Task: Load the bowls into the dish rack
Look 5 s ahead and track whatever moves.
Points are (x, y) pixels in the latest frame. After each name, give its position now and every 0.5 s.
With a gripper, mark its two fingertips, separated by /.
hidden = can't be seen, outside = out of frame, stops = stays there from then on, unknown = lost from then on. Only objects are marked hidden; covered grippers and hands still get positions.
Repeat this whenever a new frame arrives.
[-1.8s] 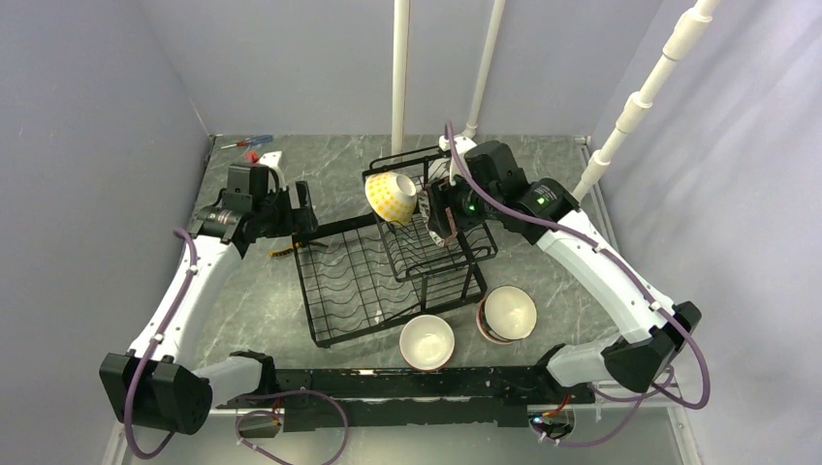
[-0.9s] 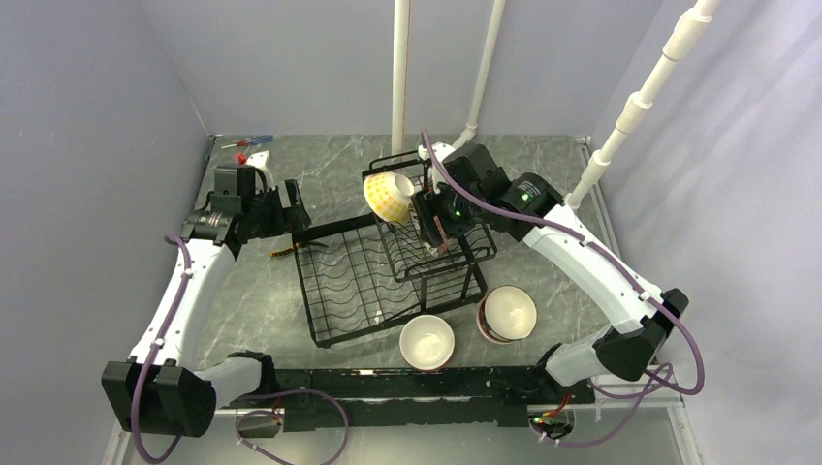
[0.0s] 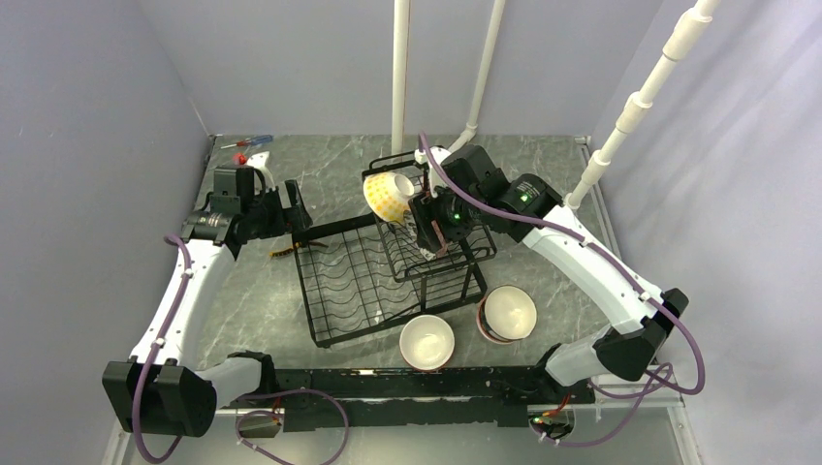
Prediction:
red patterned bowl: (429, 229) (426, 231) (424, 234) (418, 237) (411, 240) (405, 243) stops
robot's left gripper: (276, 228)/(310, 221) (276, 228)/(310, 221) (275, 228)/(310, 222) (276, 229)/(310, 222) (276, 228)/(310, 222) (276, 222)/(310, 217) (290, 218)/(321, 218) (320, 246)/(344, 245) (353, 261)/(376, 271) (358, 297)/(382, 306) (355, 284)/(381, 297)
robot's right gripper: (419, 243)/(443, 227) (413, 247)/(440, 228) (409, 245)/(435, 226) (394, 247)/(419, 226) (394, 240)/(420, 220) (421, 219)/(445, 207) (460, 203)/(476, 200) (465, 199)/(480, 197) (463, 202)/(480, 202) (467, 201)/(486, 202) (497, 221)/(526, 227)

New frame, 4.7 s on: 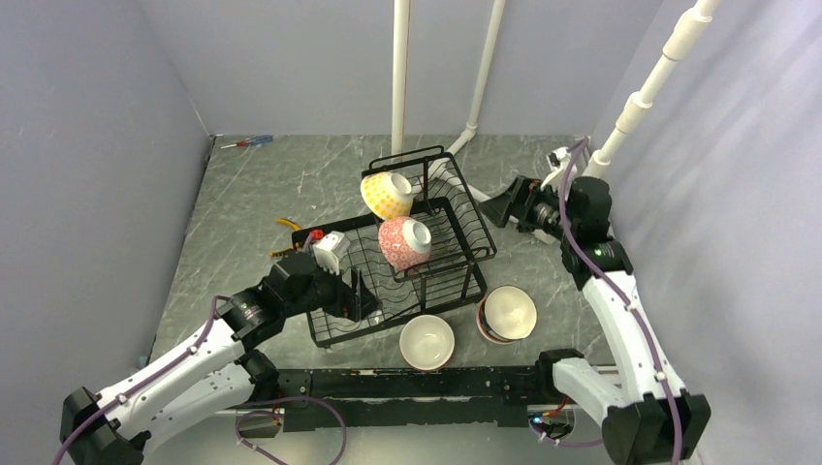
white bowl: (426, 343) (426, 343) (426, 343) (426, 343) (426, 343) (426, 343) (426, 343) (428, 342) (429, 341) (434, 337) (443, 330)
robot's left gripper: (355, 293)/(381, 303) (361, 275)/(384, 294) (372, 280)/(379, 317) (395, 324)/(382, 362) (413, 356)/(396, 385) (423, 348)/(413, 369) (421, 356)/(414, 369) (417, 367)/(417, 367) (416, 362)/(416, 363) (417, 363)/(417, 363) (430, 354)/(430, 354)
robot's right gripper: (480, 204)/(505, 206) (499, 229)/(529, 237) (497, 236)/(527, 245) (495, 236)/(525, 245) (495, 236)/(524, 245) (495, 235)/(524, 245) (497, 234)/(526, 243) (499, 228)/(529, 237) (506, 217)/(536, 226) (507, 216)/(537, 224) (510, 213)/(542, 221)

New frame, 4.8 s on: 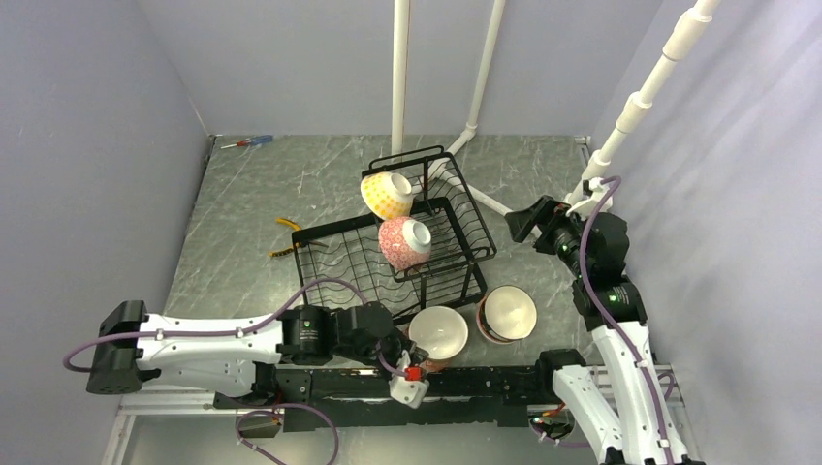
white bowl: (438, 334) (455, 321) (456, 337) stops
robot's left gripper: (426, 357)/(426, 357) (444, 349)/(443, 349) (468, 311)/(468, 311) (461, 309)/(459, 335) (456, 320)/(450, 363) (439, 330)/(434, 372) (413, 316)/(426, 357) (407, 309)/(423, 347) (437, 337)/(429, 379) (451, 345)/(422, 375) (461, 343)/(431, 368)
robot's right gripper: (509, 214)/(540, 222) (519, 198)/(552, 204) (515, 193)/(547, 197) (504, 198)/(534, 202) (500, 208)/(529, 212) (486, 240)/(511, 242) (481, 256)/(505, 257) (479, 250)/(494, 251) (473, 246)/(487, 246) (476, 246)/(492, 245) (488, 243)/(516, 241)

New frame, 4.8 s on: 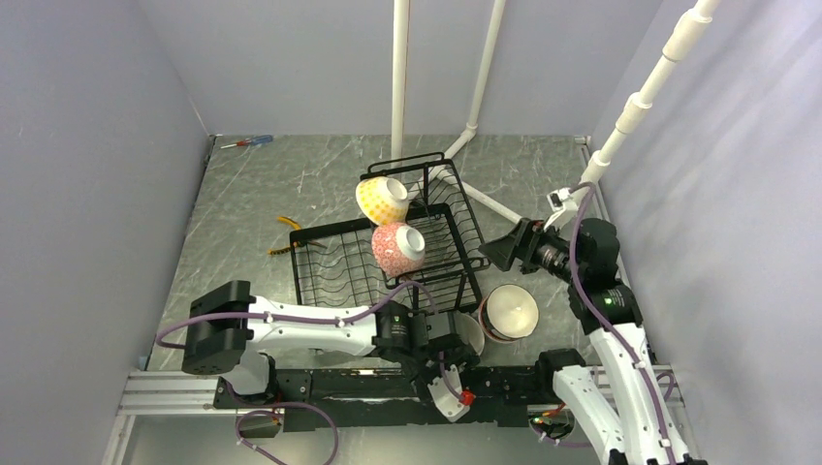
robot's left gripper: (460, 344)/(429, 369) (453, 335)/(430, 368) (435, 324)/(428, 367) (418, 328)/(421, 367) (416, 336)/(421, 364) (415, 339)/(420, 361) (420, 342)/(424, 360) (426, 344)/(430, 359) stops
robot's right gripper: (481, 245)/(503, 244) (496, 253)/(524, 253) (480, 296)/(496, 295) (474, 313)/(483, 314) (465, 322)/(473, 324) (453, 325)/(466, 326) (453, 321)/(469, 323) (456, 319)/(470, 321) (455, 322)/(468, 324) (453, 324)/(461, 325) (453, 326)/(454, 326)

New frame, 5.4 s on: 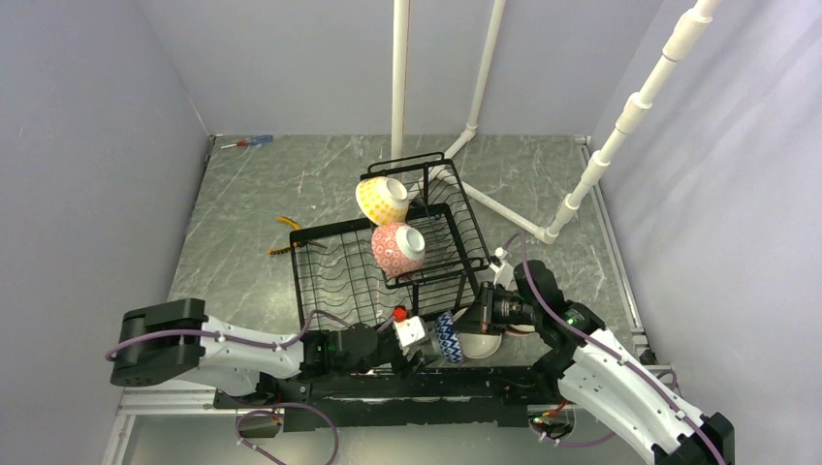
blue zigzag bowl: (443, 339) (442, 338) (443, 340) (445, 340) (445, 342) (444, 344) (444, 344) (445, 345) (446, 347) (443, 347) (425, 348)
robot's left gripper: (426, 329)/(437, 356) (414, 319)/(423, 359) (425, 331)/(419, 375) (428, 341)/(413, 380) (434, 324)/(422, 364) (446, 335)/(426, 373) (450, 330)/(430, 368) (453, 333)/(433, 366) (449, 340)/(433, 363) (443, 337)/(429, 361) (421, 340)/(411, 367)
robot's right gripper: (453, 326)/(453, 326) (451, 328)/(452, 328) (454, 334)/(454, 334) (453, 336)/(453, 336) (458, 336)/(458, 336) (451, 341)/(451, 341) (450, 341)/(451, 341) (451, 344)/(451, 344) (451, 344)/(451, 344) (449, 341)/(453, 331) (448, 335)/(457, 319)

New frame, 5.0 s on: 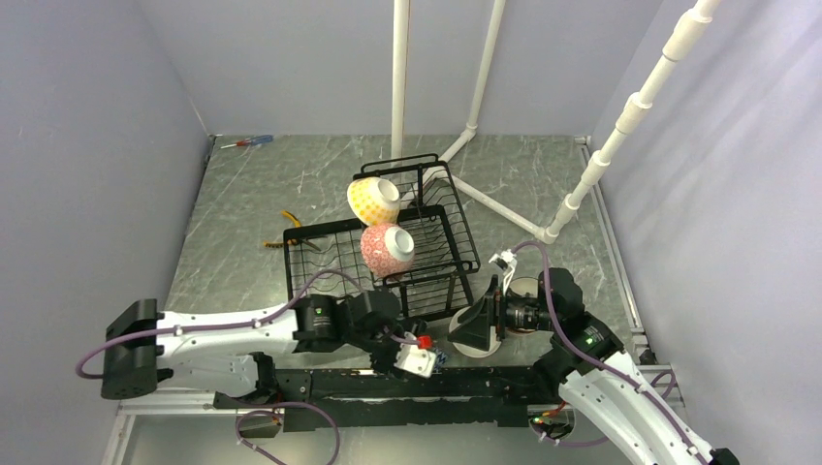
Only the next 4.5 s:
blue zigzag bowl: (424, 348) (399, 334) (369, 306) (346, 280) (335, 258) (351, 256) (380, 250) (408, 245) (418, 247) (426, 242)
robot's left gripper: (420, 340)/(410, 368) (390, 328)/(391, 358) (359, 303)/(373, 327) (334, 288)/(357, 302) (329, 266)/(352, 269) (346, 258)/(362, 253) (376, 249)/(385, 243) (402, 248)/(410, 241) (413, 249)/(419, 240) (420, 246)/(426, 237)

